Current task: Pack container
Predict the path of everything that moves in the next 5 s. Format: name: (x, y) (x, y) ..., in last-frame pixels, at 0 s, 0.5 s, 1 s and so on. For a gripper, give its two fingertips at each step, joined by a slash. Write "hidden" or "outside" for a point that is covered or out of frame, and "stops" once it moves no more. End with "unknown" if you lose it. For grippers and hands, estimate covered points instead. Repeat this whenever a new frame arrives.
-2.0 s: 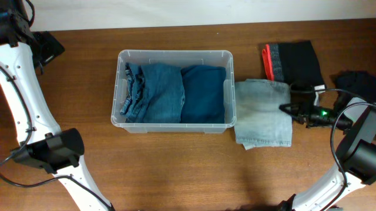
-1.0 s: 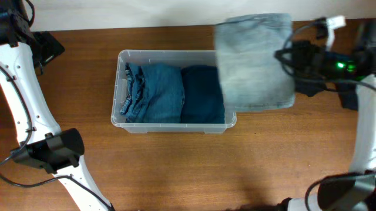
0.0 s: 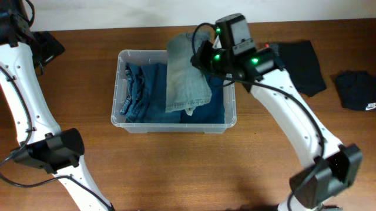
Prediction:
folded light-blue jeans: (189, 73) (189, 77) (199, 82) (203, 84) (203, 84) (203, 87) stops
right gripper: (192, 59)/(193, 62) (193, 63)/(194, 66) (206, 64)/(207, 67) (213, 58)/(214, 63) (208, 59)/(209, 64) (202, 68)/(204, 72) (206, 68)/(208, 73) (213, 81)/(216, 85) (214, 91)/(217, 94) (210, 75)/(213, 79) (207, 67)/(209, 71)

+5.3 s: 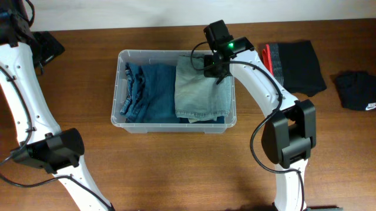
right gripper: (206, 71)/(208, 74) (204, 65)/(206, 69) (187, 59)/(189, 63) (186, 66)/(188, 69) (198, 67)/(200, 72) (209, 90)/(211, 94) (206, 101)/(209, 104) (211, 76)/(214, 80) (216, 61)/(219, 65) (212, 65)/(215, 68) (212, 69)/(215, 73)

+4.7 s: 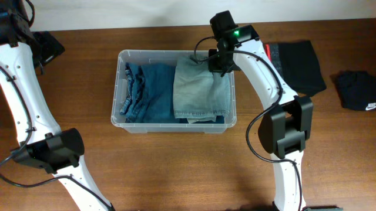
folded light-blue jeans: (201, 88) (202, 90) (202, 90) (203, 89) (212, 86) (218, 84) stops
clear plastic bin: (173, 90) (173, 92) (173, 92) (176, 91) (187, 90) (194, 90) stops
right gripper: (210, 67)/(213, 70) (213, 71)/(216, 74) (213, 87)/(216, 91) (212, 92)/(215, 95) (223, 90)/(226, 93) (236, 80)/(239, 83) (244, 67)/(247, 71) (247, 79)/(250, 83) (249, 88)/(251, 92) (247, 92)/(249, 96) (244, 92)/(247, 96)

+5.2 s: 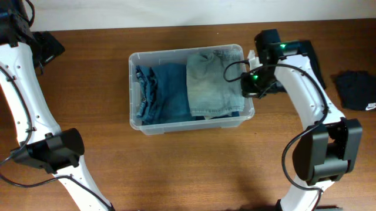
clear plastic bin: (190, 88) (187, 87) (183, 86) stops
right gripper: (243, 91)/(246, 96) (238, 89)/(241, 93) (234, 87)/(236, 91) (260, 57)/(265, 66) (314, 48)/(331, 77) (303, 62)/(319, 99) (297, 70)/(311, 107) (298, 70)/(310, 107) (297, 70)/(308, 106) (295, 69)/(305, 104) (294, 67)/(303, 102)

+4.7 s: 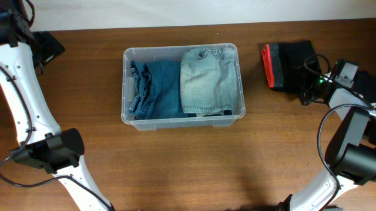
black shorts with red waistband: (294, 67) (293, 66) (292, 65) (291, 63) (290, 62) (286, 60) (257, 62) (210, 67) (180, 65) (177, 52) (174, 38)
right gripper: (294, 69)/(304, 104) (294, 66)/(303, 100) (294, 63)/(302, 97) (294, 66)/(301, 93) (295, 72)/(299, 90) (294, 69)/(297, 79) (266, 63)/(268, 69) (217, 66)/(218, 70) (186, 62)/(187, 66) (184, 52)/(185, 56) (181, 41)/(182, 46)

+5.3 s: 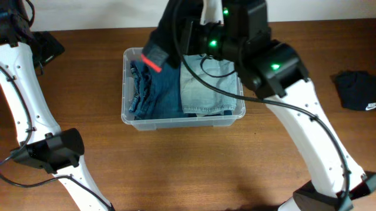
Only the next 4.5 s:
black shorts with red waistband: (172, 30) (160, 48) (149, 65) (137, 83) (153, 81) (164, 80) (164, 81) (165, 81) (161, 86) (157, 89)
right gripper: (180, 34)/(181, 40) (165, 48)/(167, 54) (151, 62)/(153, 67) (136, 76)/(139, 81) (157, 70)/(159, 75) (169, 61)/(174, 75) (171, 55)/(178, 74) (176, 64)/(180, 74) (168, 75)/(171, 80) (159, 75)/(162, 80)

